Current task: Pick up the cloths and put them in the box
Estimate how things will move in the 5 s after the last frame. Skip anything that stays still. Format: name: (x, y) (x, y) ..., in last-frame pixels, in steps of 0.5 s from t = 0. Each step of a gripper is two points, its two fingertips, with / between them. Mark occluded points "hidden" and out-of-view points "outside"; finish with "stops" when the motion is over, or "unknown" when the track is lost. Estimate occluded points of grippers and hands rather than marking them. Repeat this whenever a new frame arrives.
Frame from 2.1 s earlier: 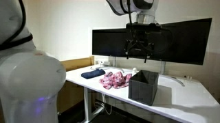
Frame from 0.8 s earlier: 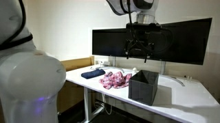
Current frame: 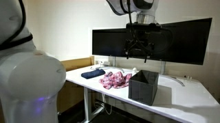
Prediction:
gripper: (145, 63)/(129, 59) (139, 60)/(124, 57) (124, 53)/(112, 53) (119, 57)/(109, 57) (117, 57)/(108, 58) (115, 65)/(106, 65) (119, 72)/(110, 73) (116, 79)/(108, 79) (113, 80)/(107, 80) (112, 78)/(110, 78) (111, 78)/(110, 78)

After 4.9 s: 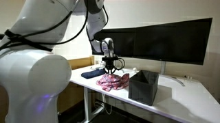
pink floral cloth: (113, 82) (112, 81) (114, 76) (116, 71) (117, 66) (121, 55) (130, 50) (137, 46) (144, 48) (148, 55) (148, 63)
gripper: (111, 78)/(110, 78) (111, 74)/(109, 75) (110, 66)/(109, 66) (113, 57)/(112, 57) (119, 45)/(118, 45) (122, 34)/(121, 35) (130, 29)/(129, 29) (140, 21)/(138, 21) (148, 24)/(147, 24) (153, 32)/(152, 32) (153, 44)/(151, 44)

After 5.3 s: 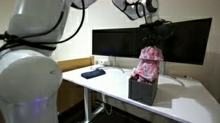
pink floral cloth: (147, 68) (145, 75) (143, 80) (142, 82) (142, 81) stops
gripper: (153, 51)/(152, 51) (148, 65)/(147, 65) (143, 83)/(141, 83) (143, 91)/(140, 90) (146, 78)/(137, 77) (144, 56)/(133, 57) (128, 46)/(118, 47) (112, 48)/(102, 48) (110, 51)/(101, 51) (101, 61)/(91, 61) (94, 64)/(86, 64)

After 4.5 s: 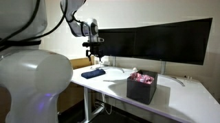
gripper: (100, 61)/(91, 61) (94, 64)/(86, 64) (94, 63)/(87, 63) (95, 66)/(89, 66) (96, 70)/(90, 70) (96, 73)/(90, 73) (95, 73)/(90, 73) (92, 74)/(91, 73) (92, 73)/(91, 73) (92, 72)/(91, 72) (91, 68)/(91, 68)

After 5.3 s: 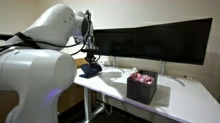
navy blue cloth: (91, 70) (91, 66) (91, 61) (91, 56) (92, 53) (94, 51) (100, 48) (109, 42) (119, 41) (127, 43) (133, 48)
gripper: (91, 66)/(91, 65) (91, 60)/(91, 60) (91, 54)/(90, 54) (91, 48)/(91, 48) (92, 44)/(92, 44) (93, 46)/(92, 46) (100, 40)/(99, 40) (110, 32)/(109, 33) (119, 30)/(119, 30) (128, 33)/(128, 33) (134, 38)/(134, 38)

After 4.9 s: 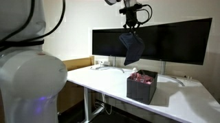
navy blue cloth: (133, 48) (135, 53) (136, 55) (137, 57) (138, 59) (140, 62) (142, 64) (144, 66) (144, 67) (146, 70) (145, 72)
gripper: (134, 37)/(133, 37) (136, 43)/(135, 43) (139, 45)/(138, 45) (139, 47)/(138, 47) (138, 49)/(137, 49) (142, 53)/(141, 53) (148, 57)/(147, 57) (143, 57)/(142, 57) (147, 59)/(147, 59) (149, 63)/(148, 63) (148, 66)/(147, 66)

